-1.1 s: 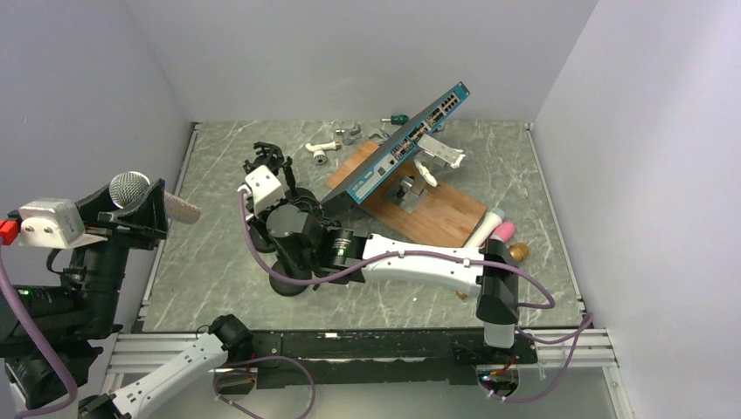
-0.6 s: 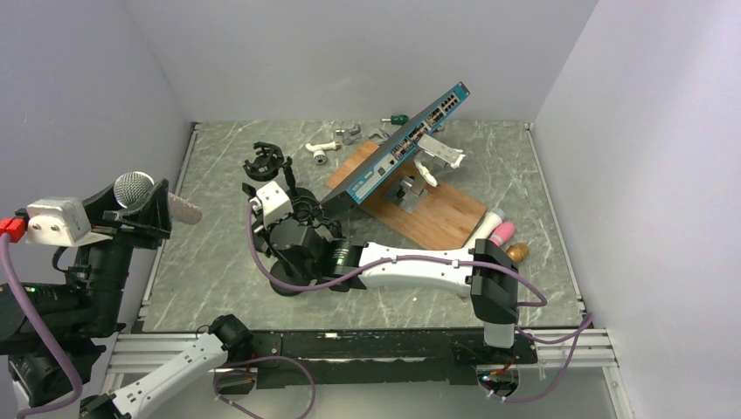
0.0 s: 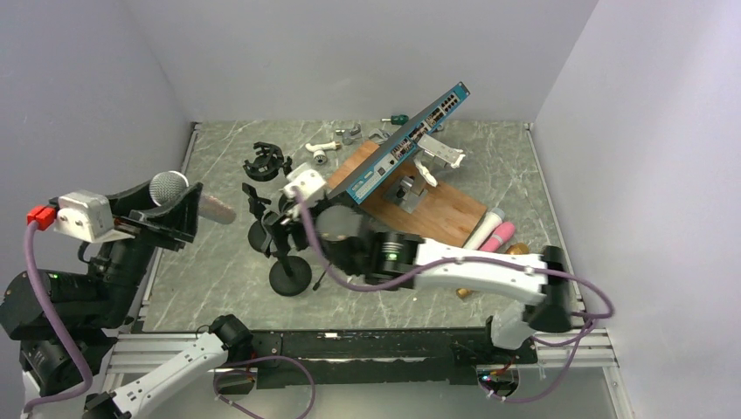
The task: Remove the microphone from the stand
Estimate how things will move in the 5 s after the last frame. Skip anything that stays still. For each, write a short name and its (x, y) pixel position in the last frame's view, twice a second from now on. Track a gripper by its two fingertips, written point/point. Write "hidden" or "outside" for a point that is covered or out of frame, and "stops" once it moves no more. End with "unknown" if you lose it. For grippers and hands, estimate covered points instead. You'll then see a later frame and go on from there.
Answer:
glittery microphone with silver mesh head: (193, 200) (267, 220) (322, 235) (362, 225) (445, 239) (509, 251) (514, 270) (512, 281) stops
robot's left gripper: (173, 173)/(200, 180) (282, 190)/(296, 209) (325, 212)/(331, 228) (315, 187)/(336, 216) (284, 186)/(312, 213) (278, 193)/(305, 220) (279, 197)/(306, 226) (280, 208)/(304, 238) (276, 211)/(300, 240) (267, 210)/(291, 237) (245, 211)/(270, 236)
robot's right gripper: (263, 222)/(291, 200) (297, 268)/(313, 229) (315, 271)/(318, 256) (351, 239)/(360, 230) (463, 223)/(476, 228) (505, 243)/(515, 252) (512, 266)/(521, 276) (504, 288)/(512, 297) (500, 282)/(512, 295) (501, 271)/(518, 292) (484, 228)/(515, 251)

